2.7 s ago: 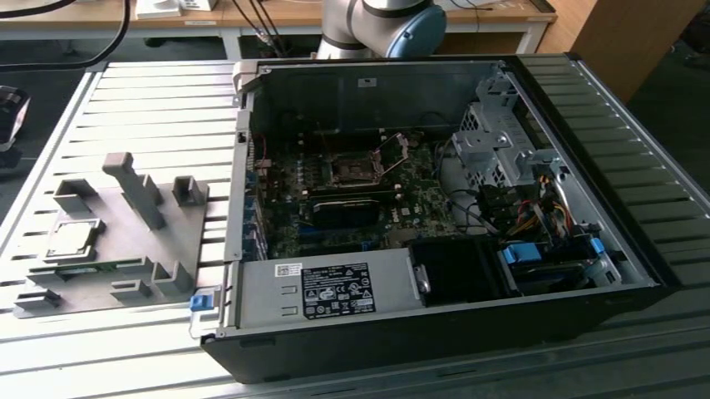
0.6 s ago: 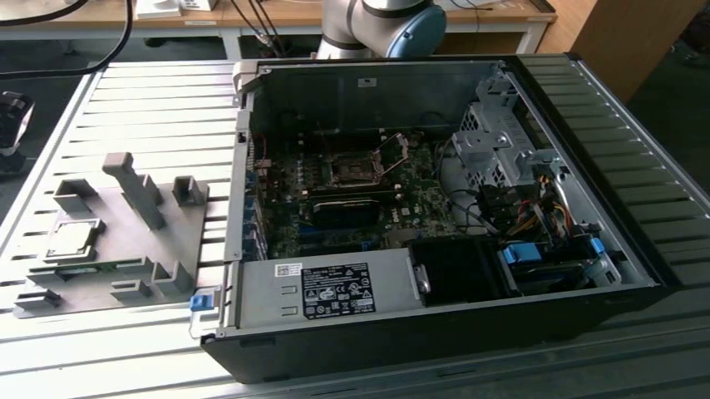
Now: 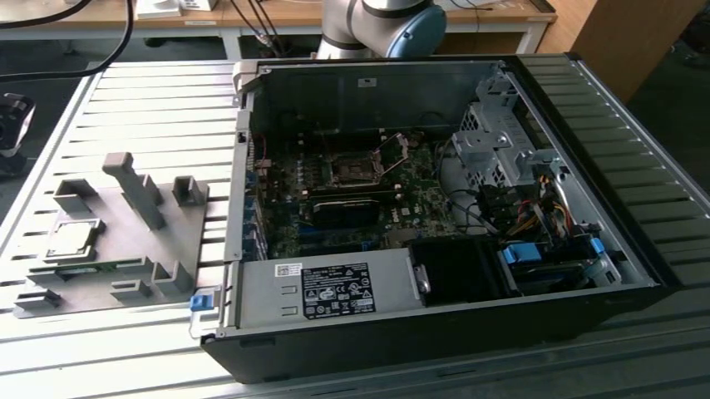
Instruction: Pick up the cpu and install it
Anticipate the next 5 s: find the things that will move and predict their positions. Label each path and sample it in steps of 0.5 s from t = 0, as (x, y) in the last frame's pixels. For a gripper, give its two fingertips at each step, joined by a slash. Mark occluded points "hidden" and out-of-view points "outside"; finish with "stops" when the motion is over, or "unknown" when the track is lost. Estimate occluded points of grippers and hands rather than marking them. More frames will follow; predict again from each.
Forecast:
gripper: (33, 184)/(32, 184) (34, 185)/(34, 185) (35, 186)/(35, 186) (36, 187)/(36, 187) (38, 189)/(37, 189) (39, 190)/(39, 190) (41, 193)/(40, 193) (50, 199)/(38, 199) (62, 202)/(33, 203) (71, 205)/(30, 206) (76, 207)/(30, 208)

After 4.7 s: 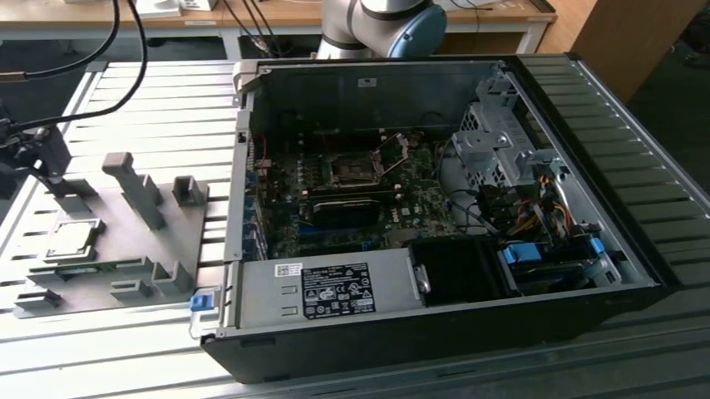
gripper: (74, 205)/(28, 207) (76, 208)/(31, 209) (78, 210)/(33, 211) (80, 211)/(35, 212) (81, 213)/(36, 214) (82, 214)/(37, 215) (84, 214)/(37, 216) (86, 215)/(36, 216) (87, 216)/(38, 218) stops

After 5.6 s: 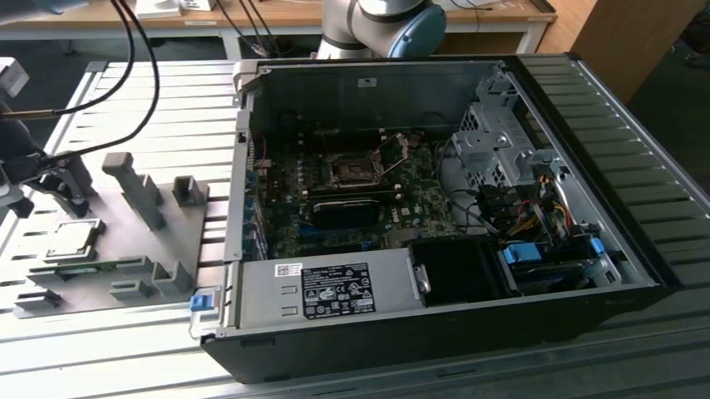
gripper: (93, 223)/(45, 224) (93, 226)/(46, 227) (93, 229)/(47, 230) (95, 232)/(49, 234) (97, 236)/(52, 237) (98, 239)/(53, 241) (100, 241)/(55, 243) (102, 243)/(57, 245) (103, 244)/(59, 246) stops

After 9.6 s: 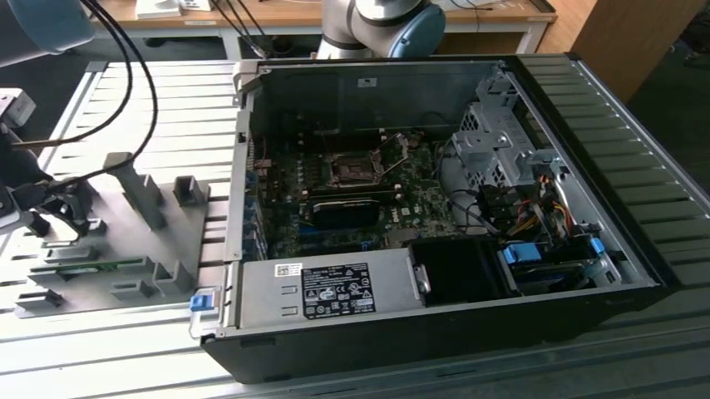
silver square CPU: (62, 228) (60, 227) (59, 226) (58, 224) (55, 223) (54, 222) (53, 221) (51, 219) stops
gripper: (94, 240)/(62, 242) (93, 239)/(60, 241) (92, 238)/(58, 239) (90, 236)/(57, 238) (89, 235)/(56, 237) (88, 234)/(54, 236) (87, 233)/(53, 235) (86, 232)/(52, 234) (85, 231)/(51, 233) stops

